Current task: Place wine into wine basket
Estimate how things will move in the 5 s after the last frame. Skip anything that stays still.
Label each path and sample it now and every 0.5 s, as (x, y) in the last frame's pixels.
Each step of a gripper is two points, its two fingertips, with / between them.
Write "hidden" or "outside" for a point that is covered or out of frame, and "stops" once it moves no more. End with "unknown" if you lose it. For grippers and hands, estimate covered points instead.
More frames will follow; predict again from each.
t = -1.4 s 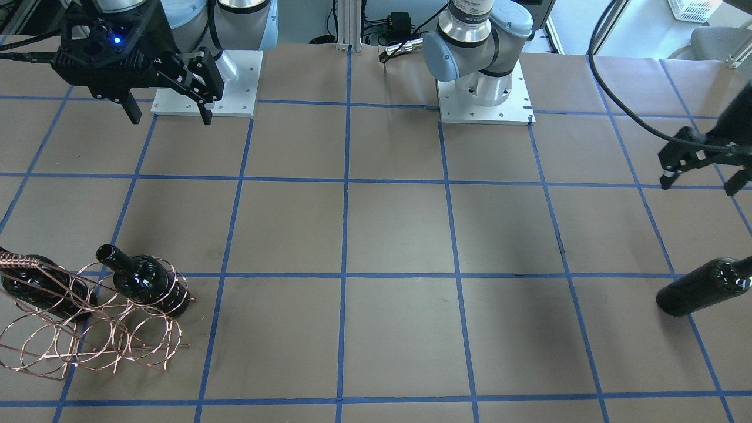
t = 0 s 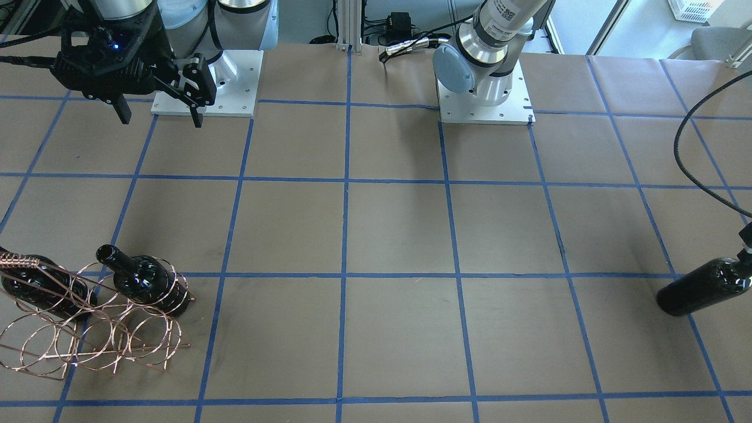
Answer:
dark wine bottle: (707, 286) (707, 286) (707, 286) (707, 286) (699, 278) (676, 259) (599, 230) (522, 201) (477, 183) (463, 177) (456, 180)
robot's left gripper: outside/(744, 262) outside/(740, 266) outside/(736, 269) outside/(740, 268) outside/(743, 266) (729, 245)/(711, 243) (641, 205)/(622, 204) (540, 180)/(523, 178) (498, 165)/(481, 165) (486, 159)/(470, 162) (479, 162)/(465, 168)
robot's right gripper: (197, 124)/(130, 120) (207, 126)/(142, 124) (208, 126)/(143, 125) (209, 128)/(144, 127) (212, 141)/(148, 139) (213, 143)/(150, 142) stops

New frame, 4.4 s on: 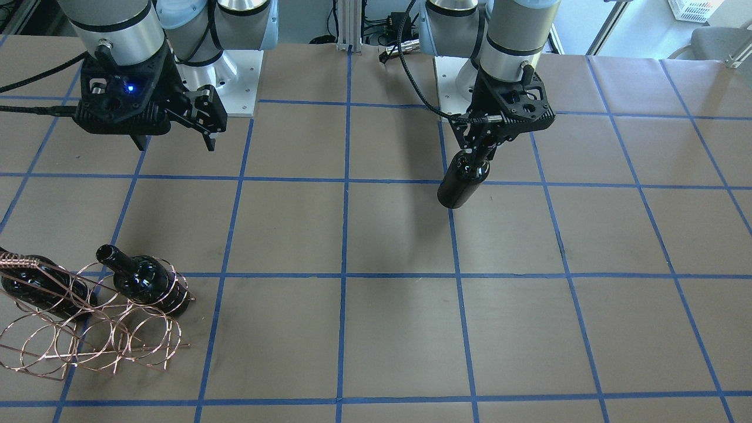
dark wine bottle: (464, 176) (457, 180) (451, 181) (449, 176) (446, 172) (447, 172) stops
robot's left gripper: (487, 159)/(471, 161) (480, 163)/(466, 168) (462, 156)/(449, 163) (462, 154)/(449, 162) (463, 150)/(451, 159) (464, 148)/(453, 157) (464, 150)/(452, 159) (469, 153)/(458, 161) stops

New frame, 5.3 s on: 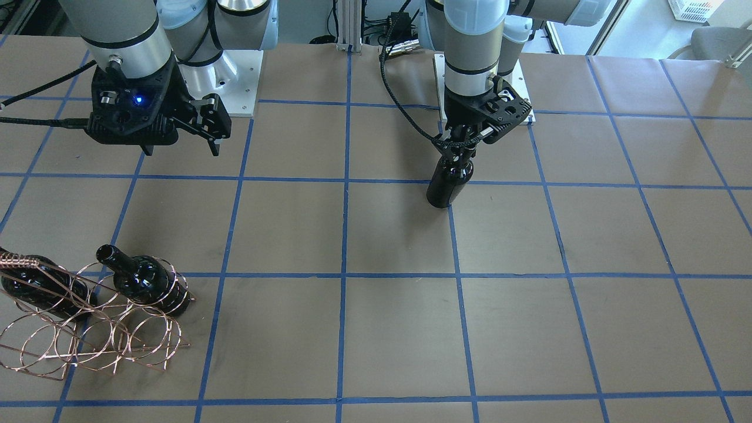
robot's left gripper: (469, 156)/(458, 165) (469, 156)/(457, 166) (477, 149)/(451, 169) (498, 144)/(466, 166) (583, 135)/(539, 154) (678, 120)/(624, 127) (739, 110)/(688, 112) (713, 118)/(659, 114) (695, 122)/(639, 115) (712, 119)/(657, 113) (718, 120)/(664, 112)
robot's right gripper: (215, 152)/(153, 151) (215, 152)/(153, 151) (215, 152)/(153, 151) (215, 153)/(154, 152) (212, 153)/(150, 152) (210, 155)/(145, 154) (268, 148)/(204, 151) (360, 122)/(301, 127) (428, 123)/(373, 121) (460, 126)/(408, 122) (480, 126)/(429, 120)

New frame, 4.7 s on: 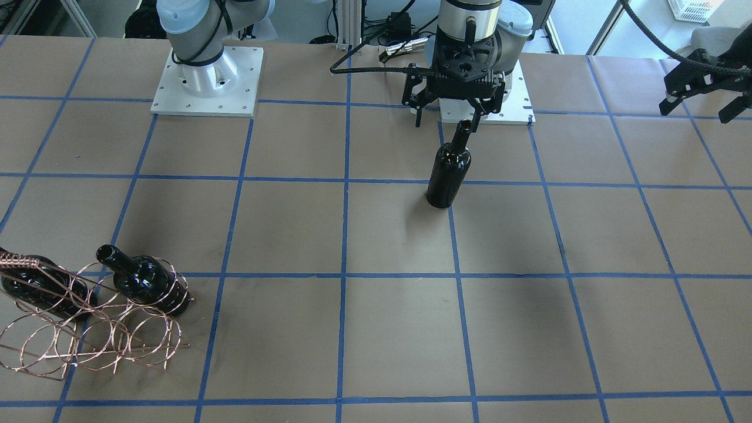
robot's right gripper: (471, 129)/(420, 124) (484, 126)/(435, 120) (488, 134)/(441, 128) (487, 136)/(443, 130) (484, 139)/(445, 133) (481, 139)/(449, 134) (479, 138)/(453, 134) (465, 136)/(465, 136) (472, 132)/(468, 132) (487, 133)/(454, 131) (484, 140)/(448, 139)

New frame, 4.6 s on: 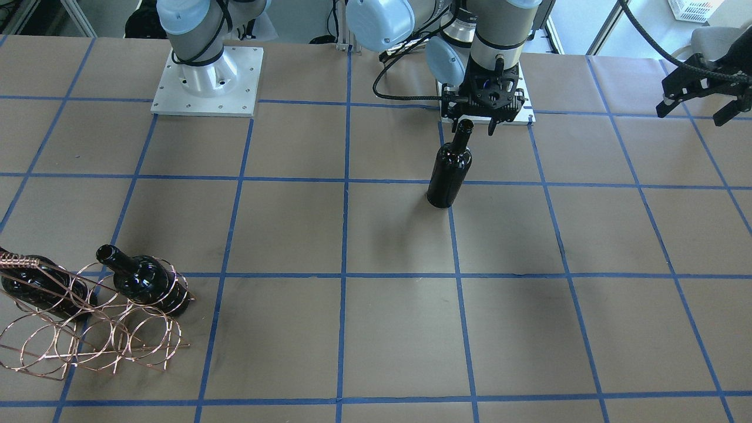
dark wine bottle: (449, 170) (449, 170) (441, 169) (417, 165) (393, 162) (302, 155) (199, 148) (101, 144) (77, 184) (54, 224) (48, 250)
robot's left gripper: (713, 121)/(660, 114) (710, 122)/(658, 115) (709, 122)/(657, 115) (709, 122)/(657, 115) (691, 128)/(640, 119) (629, 126)/(574, 124) (556, 132)/(498, 129) (526, 144)/(466, 137) (520, 141)/(463, 134) (536, 135)/(479, 131) (538, 133)/(481, 130)
robot's right gripper: (487, 134)/(453, 132) (483, 140)/(448, 140) (475, 141)/(456, 141) (469, 142)/(453, 141) (416, 123)/(397, 123) (300, 133)/(277, 134) (173, 101)/(146, 102) (84, 88)/(55, 91) (21, 110)/outside (7, 171)/outside (7, 210)/outside

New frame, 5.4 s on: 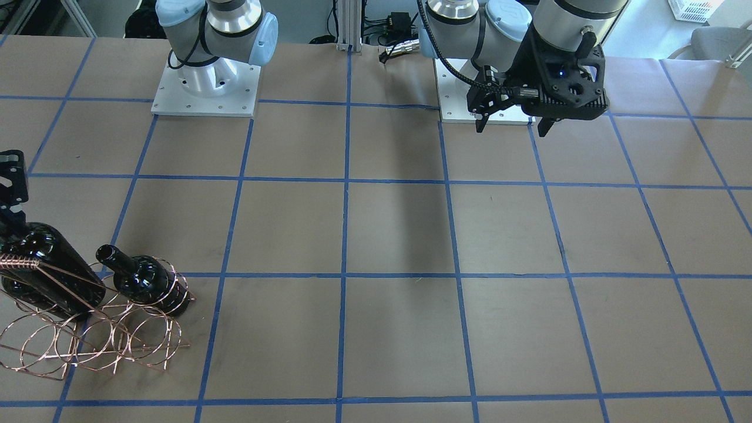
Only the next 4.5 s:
dark wine bottle: (54, 262) (60, 264) (64, 267) (68, 270) (71, 275) (75, 278) (78, 280) (82, 282) (86, 283) (89, 283)
robot's right gripper: (16, 220)/outside (28, 226)/(0, 233) (32, 232)/(5, 239) (36, 238)/(9, 246) (39, 248)/(14, 256) (47, 255)/(22, 263) (55, 256)/(31, 264) (61, 260)/(37, 268) (70, 263)/(48, 270) (76, 261)/(53, 269)

